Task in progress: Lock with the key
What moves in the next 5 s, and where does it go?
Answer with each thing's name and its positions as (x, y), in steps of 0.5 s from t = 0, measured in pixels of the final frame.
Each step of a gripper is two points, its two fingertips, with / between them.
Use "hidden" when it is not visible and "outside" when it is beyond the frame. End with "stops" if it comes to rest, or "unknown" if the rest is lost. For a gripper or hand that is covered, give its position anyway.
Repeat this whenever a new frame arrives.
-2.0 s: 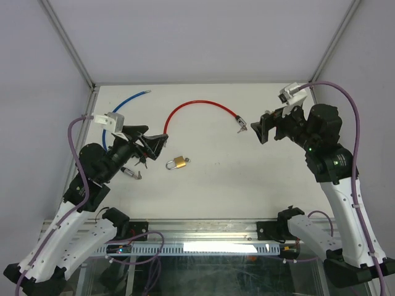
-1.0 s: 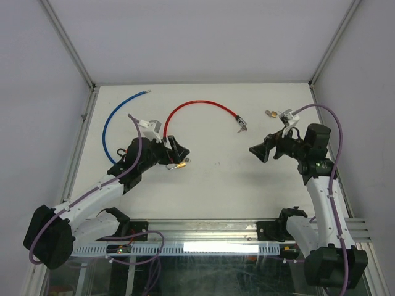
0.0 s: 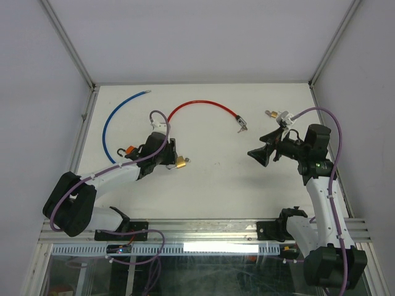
large brass padlock with key: (178, 163) (178, 163) (178, 163) (178, 163) (178, 163) (178, 163) (178, 163) (178, 163) hidden hidden (216, 148)
robot's left gripper: (168, 156)/(177, 156) (170, 157)/(184, 157) (167, 157)/(183, 152) (167, 160)/(182, 154) (170, 159)/(183, 154) (172, 161)/(184, 156) (173, 163)/(184, 159) (175, 162)/(183, 159) (178, 162)/(186, 159) (192, 154)/(200, 152) (213, 147)/(219, 144)
robot's right gripper: (248, 152)/(260, 138) (248, 153)/(259, 139) (248, 153)/(259, 139) (248, 153)/(259, 139) (248, 153)/(258, 139) (247, 154)/(258, 140) (247, 154)/(258, 140) (247, 154)/(258, 140) (246, 155)/(256, 141) (237, 163)/(243, 151) (231, 158)/(238, 147)

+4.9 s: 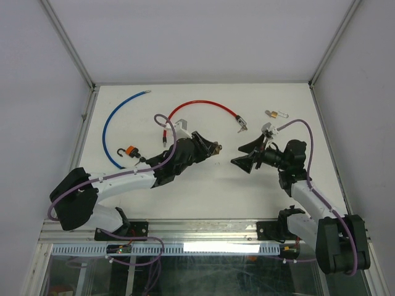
large brass padlock with key: (214, 149) (229, 144) (234, 143) (235, 143) (235, 144) (234, 145) (233, 149) (231, 158) (231, 162) stops
robot's left gripper: (210, 148)/(216, 145) (226, 144)/(232, 139) (230, 144)/(236, 139) (231, 145)/(236, 140) (231, 146)/(237, 140) (218, 143)/(226, 136) (199, 146)/(215, 152) (202, 156)/(211, 171) (203, 164)/(207, 182) (203, 163)/(206, 181) (209, 165)/(211, 182)
robot's right gripper: (231, 159)/(238, 148) (230, 152)/(239, 141) (233, 146)/(239, 143) (234, 145)/(238, 143) (235, 145)/(236, 144) (234, 149)/(235, 147) (234, 149)/(235, 147) (233, 158)/(234, 156) (234, 162)/(234, 160) stops

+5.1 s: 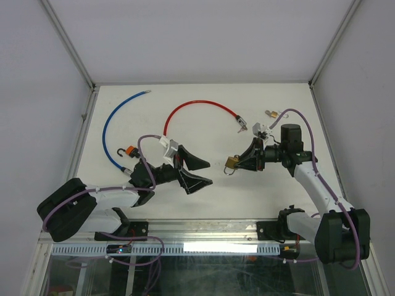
large brass padlock with key: (231, 164) (231, 166) (230, 167) (230, 169) (229, 170) (228, 172) (226, 174) (221, 166) (223, 162) stops
robot's left gripper: (210, 164)/(213, 181) (213, 166)/(217, 183) (215, 166)/(218, 183) (219, 161)/(224, 175) (225, 163)/(229, 172) (229, 169)/(230, 172) (227, 172)/(227, 174) (219, 164)/(220, 166) (221, 160)/(221, 161) (219, 155)/(221, 162) (212, 156)/(213, 168)
robot's right gripper: (234, 165)/(234, 162) (233, 167)/(233, 164) (232, 168)/(232, 166) (231, 171)/(230, 168) (230, 172)/(230, 170) (230, 173)/(230, 170) (231, 175)/(229, 169) (229, 177)/(226, 166) (222, 173)/(221, 169) (221, 171)/(221, 171) (223, 175)/(223, 175)

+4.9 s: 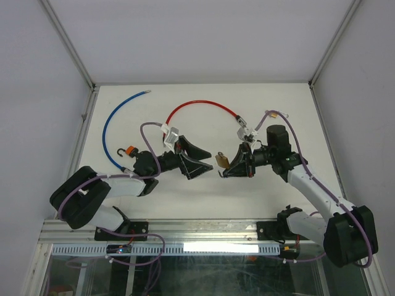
large brass padlock with key: (223, 163) (221, 168) (221, 170) (221, 169) (221, 168) (221, 167) (219, 167) (211, 168) (206, 164) (202, 159) (207, 156)
robot's left gripper: (211, 155)/(213, 166) (215, 160)/(215, 172) (223, 171)/(223, 174) (225, 169)/(224, 174) (226, 168)/(225, 174) (226, 168)/(225, 172) (225, 167)/(225, 170) (212, 163)/(213, 165) (205, 162)/(205, 163) (202, 154)/(202, 155) (208, 149)/(209, 151)
robot's right gripper: (223, 174)/(223, 174) (222, 180)/(222, 179) (222, 181)/(221, 180) (221, 179)/(221, 179) (222, 178)/(222, 177) (222, 177)/(222, 177) (223, 178)/(223, 176) (229, 177)/(227, 162) (234, 174)/(233, 155) (231, 167)/(232, 153) (229, 165)/(229, 153)

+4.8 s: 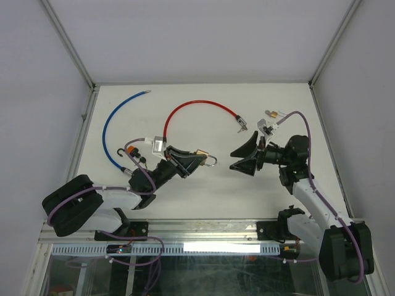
large brass padlock with key: (204, 158) (211, 152) (218, 154) (220, 154) (220, 156) (221, 161) (220, 166) (220, 169) stops
robot's left gripper: (205, 153)/(206, 155) (212, 148)/(213, 149) (219, 149)/(220, 151) (221, 150)/(222, 152) (221, 149)/(224, 154) (205, 144)/(211, 156) (206, 150)/(210, 169) (219, 163)/(220, 176) (224, 170)/(223, 175) (223, 173)/(223, 176) (221, 174)/(221, 177)
robot's right gripper: (229, 165)/(230, 154) (229, 167)/(228, 155) (228, 160)/(229, 151) (228, 158)/(228, 155) (229, 156)/(229, 156) (231, 159)/(231, 159) (230, 164)/(230, 163) (228, 166)/(228, 166) (228, 167)/(228, 166) (228, 172)/(228, 161) (228, 174)/(228, 166)

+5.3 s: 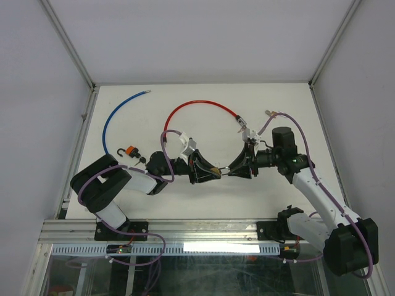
large brass padlock with key: (218, 172) (218, 171) (217, 171) (217, 173) (217, 176) (214, 175) (211, 176) (209, 177) (206, 177) (203, 178) (201, 178)
robot's left gripper: (221, 173)/(221, 176) (221, 173)/(221, 176) (221, 173)/(221, 176) (220, 173)/(220, 176) (222, 177)/(222, 179) (216, 174)/(216, 177) (213, 177)/(213, 180) (212, 179)/(212, 182) (208, 178)/(208, 181) (205, 178)/(206, 181) (203, 179)/(204, 181)
robot's right gripper: (228, 173)/(228, 168) (227, 170)/(227, 169) (226, 170)/(226, 169) (222, 171)/(222, 170) (215, 169)/(215, 168) (209, 168)/(209, 168) (210, 173)/(210, 172) (209, 176)/(209, 175) (204, 177)/(204, 176) (202, 177)/(202, 177) (201, 180)/(201, 179)

